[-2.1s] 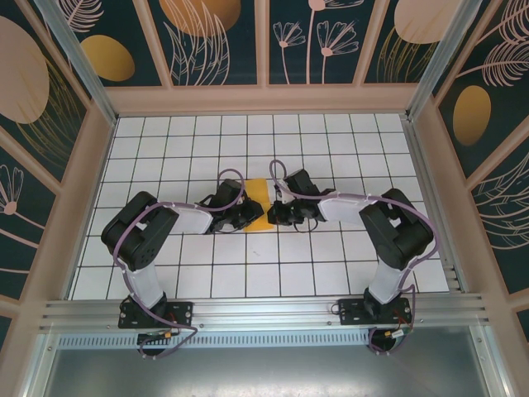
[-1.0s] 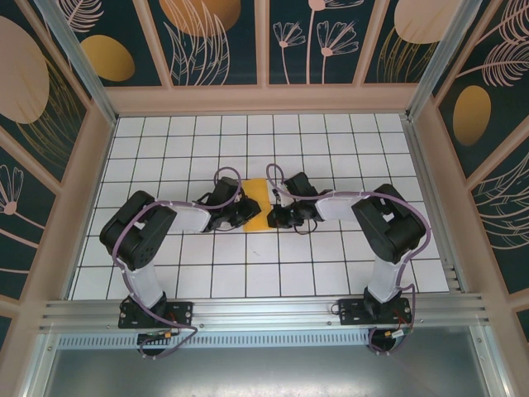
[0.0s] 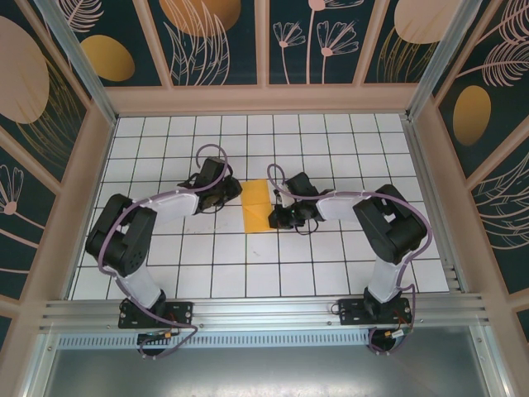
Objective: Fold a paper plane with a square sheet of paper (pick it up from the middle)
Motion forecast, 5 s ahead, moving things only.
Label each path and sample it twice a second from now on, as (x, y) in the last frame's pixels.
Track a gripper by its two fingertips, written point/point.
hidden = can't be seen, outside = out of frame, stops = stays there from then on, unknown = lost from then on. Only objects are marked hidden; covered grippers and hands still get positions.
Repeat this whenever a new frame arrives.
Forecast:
robot's left gripper: (233, 191)/(238, 188) (256, 202)/(259, 201) (255, 209)/(257, 207) (254, 210)/(256, 208) (253, 210)/(256, 208) (253, 208)/(258, 205) (237, 202)/(249, 195) (209, 216)/(230, 203) (217, 213)/(236, 203) (246, 211)/(255, 204) (253, 208)/(259, 203)
robot's right gripper: (271, 225)/(272, 225) (270, 221)/(273, 221) (262, 216)/(265, 216) (262, 221)/(265, 221) (271, 227)/(273, 227) (280, 226)/(284, 226) (269, 202)/(275, 202) (255, 203)/(265, 202) (262, 205)/(269, 205) (268, 204)/(271, 205) (269, 202)/(272, 202)

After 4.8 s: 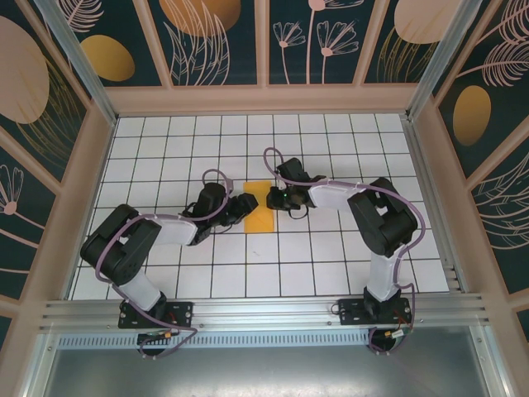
yellow sheet of paper: (259, 207) (259, 207) (259, 206) (258, 206) (258, 206) (259, 206) (259, 206) (260, 206) (260, 206) (256, 206) (232, 201)
robot's left gripper: (251, 209)/(258, 202) (256, 208)/(261, 203) (256, 209)/(259, 206) (249, 212)/(256, 206) (249, 211)/(260, 201) (246, 211)/(259, 200) (247, 210)/(259, 201) (249, 207)/(257, 202) (255, 207)/(261, 203) (257, 208)/(258, 208) (240, 183)/(242, 183)
robot's right gripper: (269, 203)/(273, 204) (268, 196)/(271, 196) (270, 205)/(272, 205) (271, 208)/(272, 209) (271, 208)/(272, 208) (271, 209)/(272, 209) (270, 213)/(271, 213) (270, 213)/(271, 213) (272, 213)/(273, 213) (275, 210)/(278, 211) (298, 188)/(306, 192)

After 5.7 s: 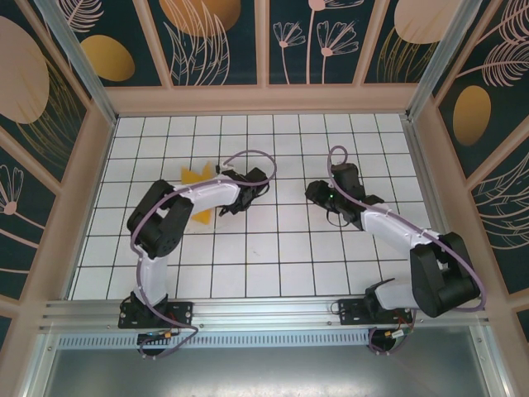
yellow sheet of paper: (198, 193) (221, 194) (225, 194) (227, 197) (229, 199) (229, 200) (227, 200) (227, 200) (236, 201) (249, 209) (250, 211)
robot's left gripper: (208, 193)/(209, 193) (225, 198)/(230, 198) (236, 189)/(251, 188) (210, 192)/(229, 184) (218, 201)/(228, 195) (217, 211)/(228, 203) (217, 212)/(228, 203) (218, 212)/(229, 203) (228, 204)/(238, 197) (241, 211)/(249, 207) (240, 213)/(247, 209)
robot's right gripper: (309, 190)/(317, 195) (312, 194)/(320, 198) (308, 193)/(317, 198) (265, 204)/(277, 209) (251, 209)/(263, 215) (245, 212)/(256, 219) (238, 215)/(248, 221) (238, 216)/(242, 219) (254, 219)/(254, 220) (269, 229)/(269, 229) (268, 226)/(270, 227)

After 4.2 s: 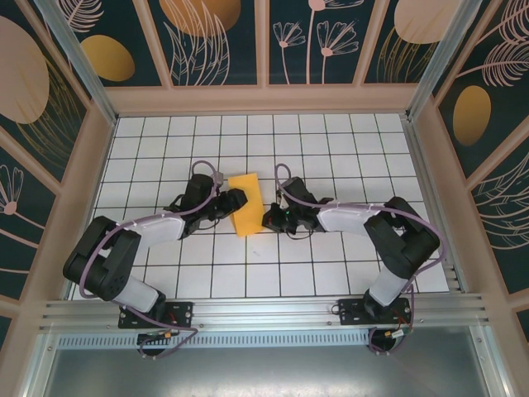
robot's left gripper: (237, 204)/(246, 198) (240, 212)/(248, 207) (240, 215)/(247, 211) (240, 216)/(247, 212) (240, 212)/(248, 208) (236, 207)/(243, 204) stops
robot's right gripper: (263, 224)/(264, 225) (267, 227)/(270, 228) (268, 226)/(268, 227) (259, 219)/(259, 219) (254, 219)/(255, 220) (253, 218)/(254, 219) (251, 215)/(252, 215) stops

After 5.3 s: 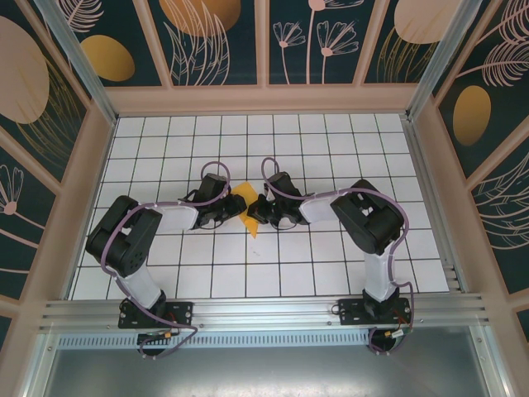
robot's left gripper: (237, 209)/(244, 206) (237, 209)/(244, 206) (236, 208)/(244, 204) (224, 198)/(233, 192) (232, 201)/(236, 198) (242, 213)/(243, 212) stops
robot's right gripper: (248, 214)/(248, 215) (247, 214)/(248, 215) (246, 213)/(249, 215) (242, 209)/(249, 214) (248, 212)/(249, 213) (249, 213)/(249, 213) (249, 213)/(249, 213) (248, 210)/(248, 210) (254, 224)/(255, 224) (256, 228)/(257, 229) (255, 231)/(255, 231)

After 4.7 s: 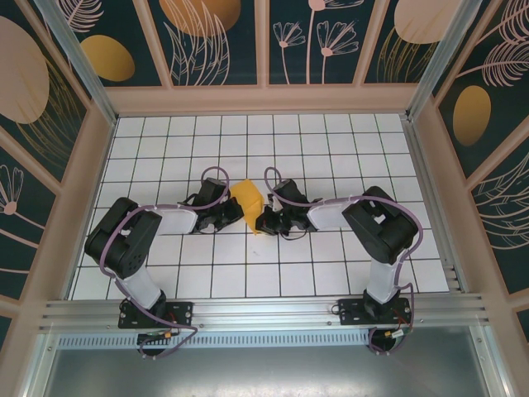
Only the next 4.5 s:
robot's left gripper: (241, 214)/(241, 214) (241, 214)/(241, 214) (241, 214)/(241, 214) (241, 214)/(241, 214) (241, 214)/(241, 213) (241, 212)/(241, 211) (247, 210)/(249, 208) (254, 225)/(255, 225) stops
robot's right gripper: (256, 229)/(256, 229) (255, 231)/(255, 231) (254, 234)/(254, 234) (255, 220)/(256, 220) (255, 214)/(255, 214) (258, 216)/(258, 216) (258, 216)/(258, 216) (258, 215)/(259, 216) (261, 210)/(261, 210) (269, 195)/(269, 195)

